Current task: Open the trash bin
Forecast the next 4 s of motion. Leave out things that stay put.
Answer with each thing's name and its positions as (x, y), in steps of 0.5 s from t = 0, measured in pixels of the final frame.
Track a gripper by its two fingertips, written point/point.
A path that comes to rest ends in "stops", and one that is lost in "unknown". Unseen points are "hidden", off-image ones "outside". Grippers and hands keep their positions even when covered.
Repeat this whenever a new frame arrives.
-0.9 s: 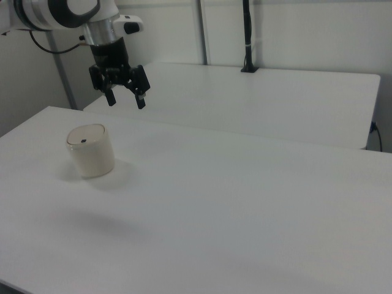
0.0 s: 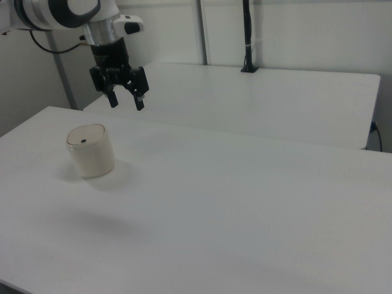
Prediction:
small cream trash bin: (91, 151) (91, 151) (91, 151) (91, 151) (91, 151) (91, 150) (90, 146) (89, 142) (89, 142)
gripper: (141, 109)/(117, 106) (132, 111)/(129, 111) (119, 115)/(116, 116) (97, 125)/(96, 125) (91, 131)/(91, 131) (89, 137)/(89, 137) (89, 136)/(89, 136) (108, 119)/(108, 119) (129, 116)/(127, 115)

